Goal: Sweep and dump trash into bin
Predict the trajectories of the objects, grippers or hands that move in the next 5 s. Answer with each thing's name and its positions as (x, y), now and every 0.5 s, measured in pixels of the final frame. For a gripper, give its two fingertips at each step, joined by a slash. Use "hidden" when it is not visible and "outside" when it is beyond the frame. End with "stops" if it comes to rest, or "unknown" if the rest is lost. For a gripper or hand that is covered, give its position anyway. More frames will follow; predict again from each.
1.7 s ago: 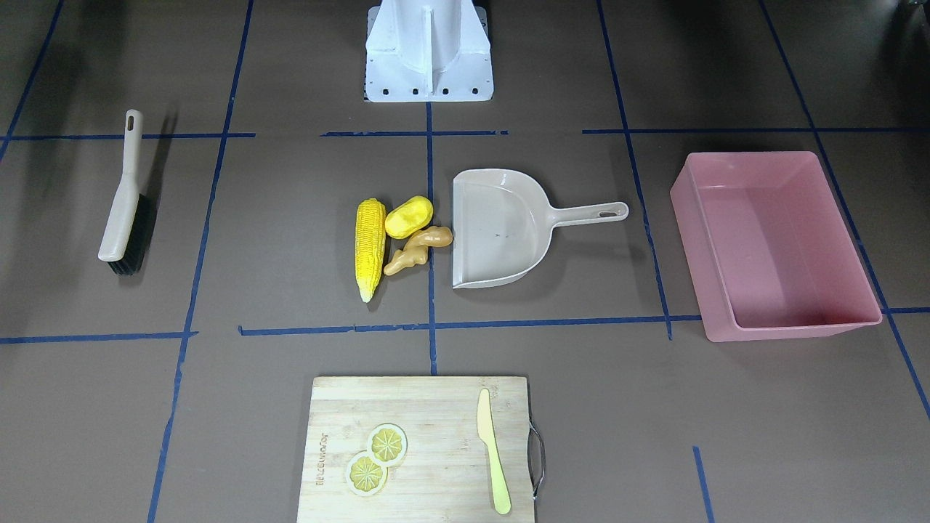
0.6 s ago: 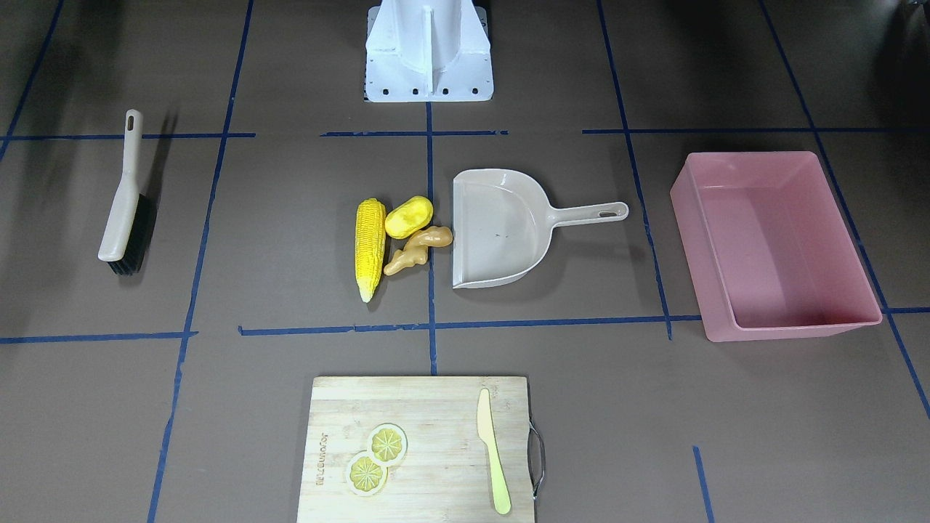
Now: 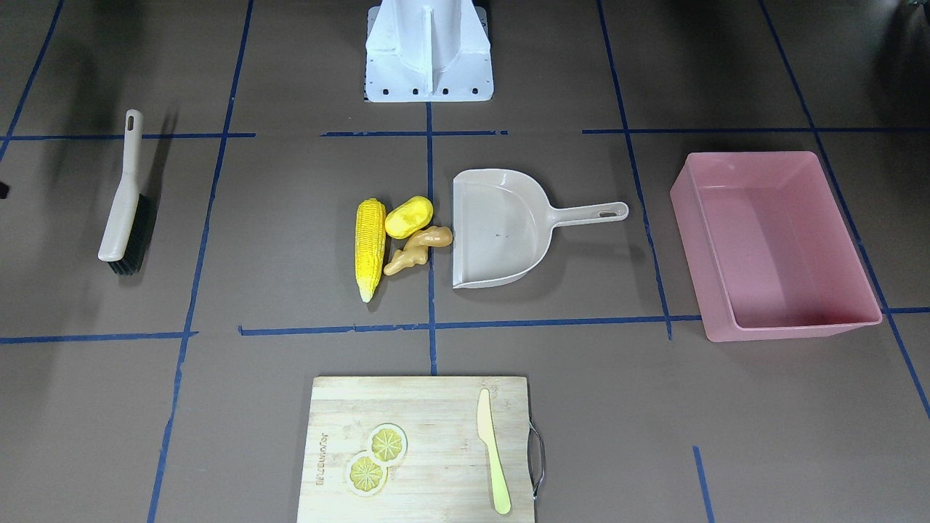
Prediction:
white hand brush with black bristles: (126, 212) (126, 212) (126, 212) (128, 211) (130, 210) (143, 207) (183, 197) (234, 194) (257, 194) (269, 192) (280, 193)
robot's left gripper: outside outside outside/(927, 209) outside/(927, 212) outside/(920, 218) (920, 257)/(863, 228) (746, 266)/(701, 225) (643, 253)/(606, 211) (599, 235)/(577, 191) (597, 237)/(581, 194) (579, 231)/(570, 202)
robot's right gripper: (2, 193)/outside (93, 167)/(44, 170) (147, 160)/(100, 159) (170, 156)/(127, 155) (156, 153)/(140, 152) (163, 147)/(149, 147) (201, 135)/(187, 137) (246, 134)/(232, 136) (277, 132)/(263, 134) stops

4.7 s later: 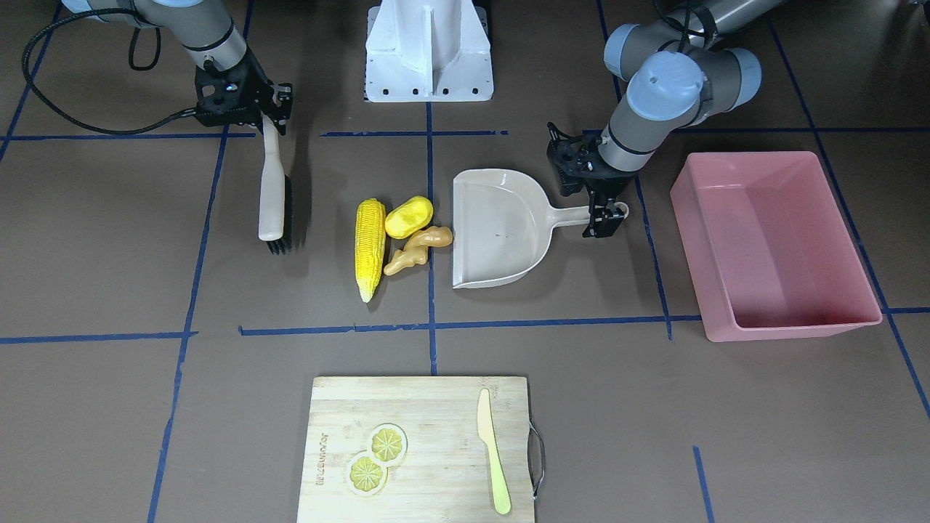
white hand brush with black bristles: (275, 192) (284, 194) (293, 196) (307, 198) (335, 200) (362, 203) (377, 203) (387, 203) (396, 203) (369, 195) (321, 182)
white dustpan: (509, 227) (508, 229) (506, 231) (503, 232) (488, 232) (474, 231) (459, 232) (444, 233) (429, 234) (422, 236) (419, 240)
yellow corn cob: (369, 248) (369, 248) (369, 248) (371, 249) (382, 253) (392, 256) (393, 260) (390, 264) (388, 269) (387, 274) (388, 279)
yellow oval toy potato: (408, 216) (408, 216) (408, 216) (411, 215) (423, 207) (435, 200) (439, 201) (439, 206) (439, 212) (437, 215) (433, 218)
tan ginger root: (417, 248) (417, 248) (417, 248) (418, 249) (421, 252) (423, 255) (425, 258) (426, 261) (427, 263) stops
robot's left gripper: (587, 235)/(574, 194) (576, 228)/(571, 210) (577, 235)/(574, 221) (574, 233)/(571, 219) (565, 234)/(562, 220) (548, 232)/(545, 217) (511, 228)/(508, 214) (500, 230)/(496, 216) (492, 234)/(489, 220) stops
robot's right gripper: (282, 131)/(268, 133) (284, 131)/(270, 133) (290, 133)/(276, 135) (307, 140)/(294, 142) (326, 140)/(313, 142) (362, 152)/(349, 155) (393, 155)/(380, 159) (402, 154)/(389, 157) (405, 153)/(392, 157) (398, 146)/(385, 149) (339, 128)/(325, 131)

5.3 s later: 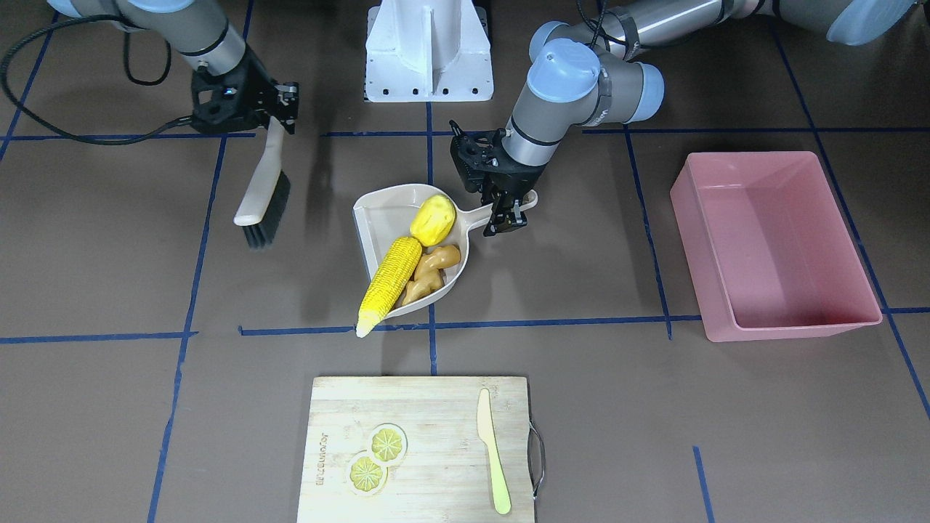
white hand brush with black bristles: (264, 187) (195, 197) (126, 206) (73, 215) (46, 221) (46, 221) (46, 221) (47, 221) (50, 222) stops
white dustpan: (418, 243) (499, 248) (580, 254) (698, 248) (829, 234) (863, 237) (898, 239) (882, 238) (756, 228) (630, 218) (534, 209)
yellow corn cob: (388, 283) (471, 293) (555, 302) (678, 297) (804, 279) (779, 284) (755, 288) (738, 291) stops
yellow oval toy potato: (433, 221) (509, 220) (585, 219) (698, 210) (816, 195) (781, 202) (746, 209) (722, 215) (723, 221) (723, 227) (724, 230)
tan ginger root: (430, 273) (513, 279) (596, 285) (718, 280) (844, 267) (816, 262) (787, 256) (767, 253) stops
robot's left gripper: (489, 235)/(483, 221) (508, 231)/(501, 216) (613, 232)/(603, 216) (780, 231)/(767, 214) (918, 214)/(901, 199) outside outside outside (924, 215)/(908, 198) (722, 219)/(715, 202) (583, 202)/(580, 187)
robot's right gripper: (292, 129)/(278, 131) (233, 139)/(218, 141) (155, 150)/(141, 150) (108, 159)/(93, 160) (88, 161)/(74, 162) (88, 161)/(73, 162) (88, 162)/(73, 162) (89, 161)/(74, 162) (90, 162)/(76, 163) (94, 164)/(79, 165) (96, 167)/(82, 167)

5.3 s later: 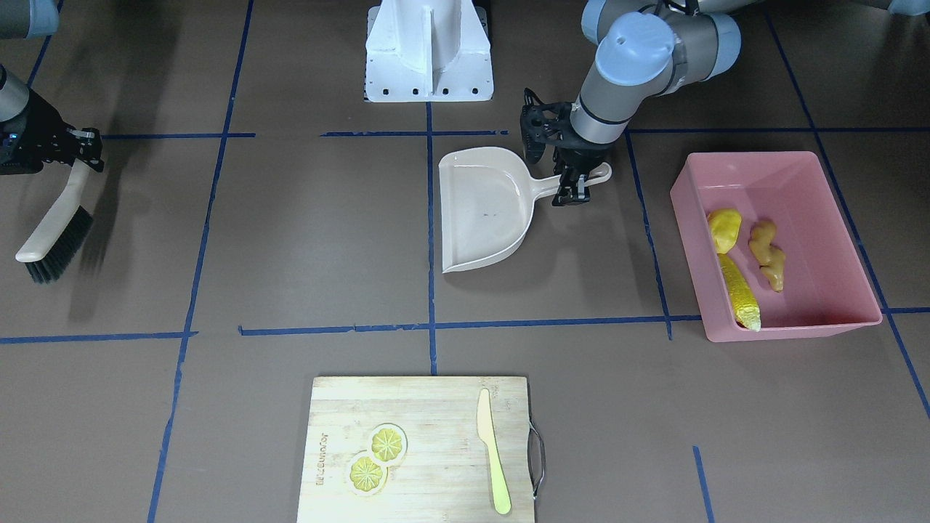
white hand brush with black bristles: (58, 227) (62, 230) (66, 231) (72, 228) (79, 224) stops
robot's left gripper: (558, 204)/(556, 189) (556, 212)/(554, 196) (588, 229)/(576, 188) (651, 231)/(629, 190) (653, 231)/(629, 190) (654, 230)/(628, 189) (764, 239)/(719, 202) outside/(883, 210) outside outside outside
robot's right gripper: (99, 168)/(85, 169) (101, 170)/(87, 171) (101, 175)/(87, 176) (100, 178)/(86, 178) (106, 177)/(80, 178) (113, 172)/(64, 175) (63, 178)/(14, 179) outside outside outside outside

